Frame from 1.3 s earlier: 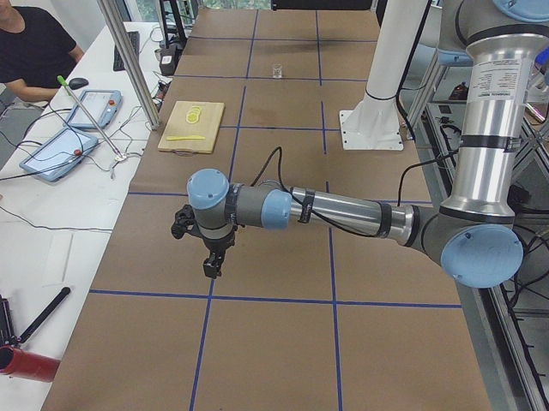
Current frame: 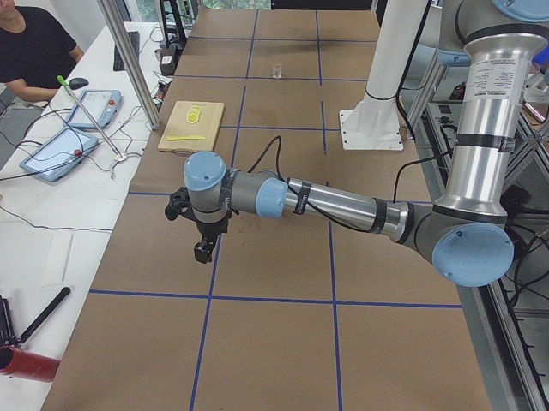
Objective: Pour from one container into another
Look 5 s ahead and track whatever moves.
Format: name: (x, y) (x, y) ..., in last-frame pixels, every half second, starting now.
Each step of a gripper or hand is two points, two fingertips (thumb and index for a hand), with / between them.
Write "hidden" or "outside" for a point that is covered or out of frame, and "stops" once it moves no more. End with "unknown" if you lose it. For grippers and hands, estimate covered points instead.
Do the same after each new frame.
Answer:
robot's left gripper: (209, 261)/(224, 235) (206, 254)/(222, 229) (218, 216)/(230, 194) (241, 172)/(250, 155) (255, 161)/(261, 143) (268, 170)/(270, 151) (279, 184)/(279, 165) (281, 196)/(282, 177) (281, 196)/(283, 179) (273, 200)/(275, 183) (267, 209)/(268, 192)

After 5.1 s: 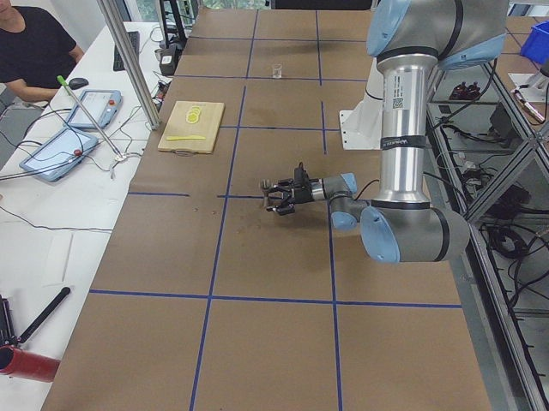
steel jigger: (266, 193) (266, 193) (266, 193) (265, 192) (264, 185) (264, 169) (265, 159) (262, 157) stops
robot's left gripper: (266, 209)/(267, 192) (264, 206)/(265, 191) (263, 203)/(264, 194) (262, 196)/(262, 192) (261, 192)/(262, 188) (261, 173)/(262, 169) (261, 163)/(262, 159) stops
robot's right gripper: (267, 8)/(264, 1) (267, 7)/(264, 1) (267, 8)/(264, 1) (267, 8)/(264, 1) (266, 8)/(263, 2) (261, 24)/(258, 18) (265, 46)/(262, 42) (274, 61)/(271, 54) (282, 63)/(280, 55) (282, 68)/(282, 59) (282, 75)/(282, 66)

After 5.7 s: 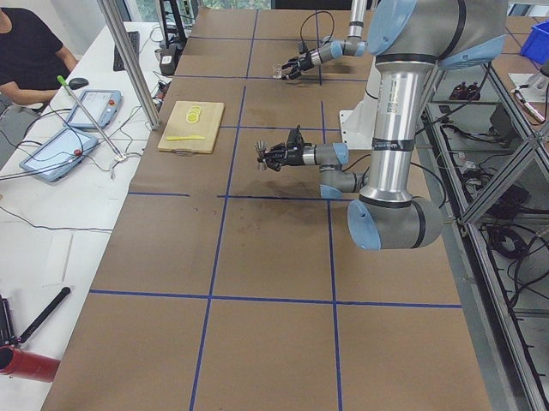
steel jigger: (261, 155) (261, 155) (261, 155) (261, 155) (261, 155) (261, 154) (259, 143) (257, 132) (255, 122) (255, 118) (254, 114)
small clear glass cup: (277, 71) (277, 71) (277, 71) (277, 71) (277, 71) (275, 70) (267, 70) (259, 70) (252, 70) stops
robot's left gripper: (257, 160)/(259, 157) (257, 160)/(259, 157) (258, 160)/(259, 157) (258, 160)/(259, 157) (257, 160)/(259, 156) (258, 159)/(259, 155) (259, 154)/(260, 150) (256, 136)/(258, 133) (252, 126)/(254, 123) (251, 118)/(254, 116) (251, 119)/(254, 117)
robot's right gripper: (281, 79)/(281, 69) (278, 78)/(278, 68) (277, 78)/(277, 68) (275, 78)/(276, 69) (275, 78)/(275, 70) (273, 76)/(273, 71) (261, 71)/(261, 66) (253, 74)/(252, 68) (249, 77)/(248, 70) stops

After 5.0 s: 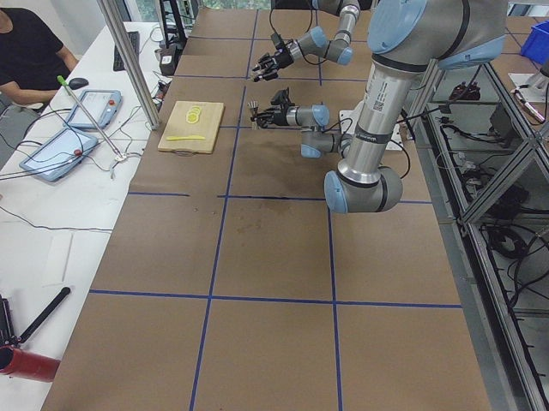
robot's left gripper: (251, 119)/(253, 117) (253, 114)/(255, 111) (254, 115)/(257, 112) (255, 112)/(257, 110) (254, 109)/(257, 107) stops

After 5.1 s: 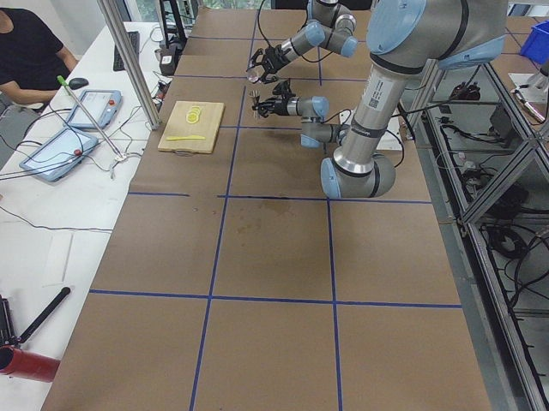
steel jigger: (256, 104) (256, 104) (256, 104) (256, 104) (256, 104) (256, 104) (257, 110) (259, 125) (261, 139) (260, 167) (263, 181)
small clear glass cup: (253, 75) (252, 75) (252, 74) (251, 73) (251, 73) (251, 72) (253, 69) (257, 63) (261, 57) stops
robot's left gripper: (253, 108)/(255, 106) (253, 108)/(255, 105) (253, 108)/(255, 105) (253, 107)/(255, 105) (253, 107)/(255, 105) (253, 107)/(255, 105) (254, 108)/(256, 106) (259, 111)/(261, 108) (258, 138)/(260, 135) (256, 173)/(258, 169) (259, 187)/(260, 183)
robot's right gripper: (251, 83)/(246, 73) (251, 83)/(245, 73) (249, 80)/(243, 70) (249, 78)/(243, 69) (248, 76)/(242, 67) (249, 78)/(243, 68) (249, 75)/(245, 65) (253, 66)/(251, 57) (257, 64)/(256, 57) stops

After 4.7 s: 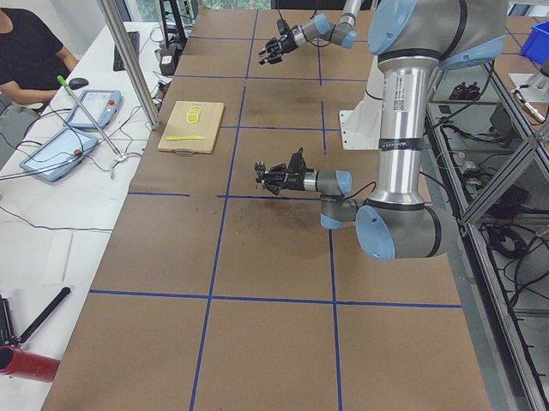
steel jigger: (260, 176) (265, 183) (269, 190) (274, 196) stops
small clear glass cup: (262, 57) (262, 56) (262, 56) (262, 56) (262, 56) (262, 56) (262, 56) (262, 56) (262, 56) (266, 59) (274, 63)
hand on the left: outside outside outside (82, 77)/(89, 82) (72, 81)/(78, 85) (63, 84)/(66, 89) (56, 86)/(57, 92) (56, 86)/(57, 92) (56, 85)/(57, 92) (47, 86)/(49, 93) (32, 88)/(34, 97)
hand on the right: outside outside outside outside outside outside outside outside (45, 87)/(45, 97) (39, 88)/(38, 98) (27, 90)/(26, 100)
robot's left gripper: (256, 179)/(258, 175) (262, 189)/(263, 185) (269, 195)/(270, 191) (270, 200)/(272, 196) (271, 199)/(273, 195) (273, 205)/(280, 187) (282, 207)/(292, 190) (299, 226)/(313, 211) (285, 246)/(301, 231) (260, 251)/(276, 235) (244, 247)/(259, 228)

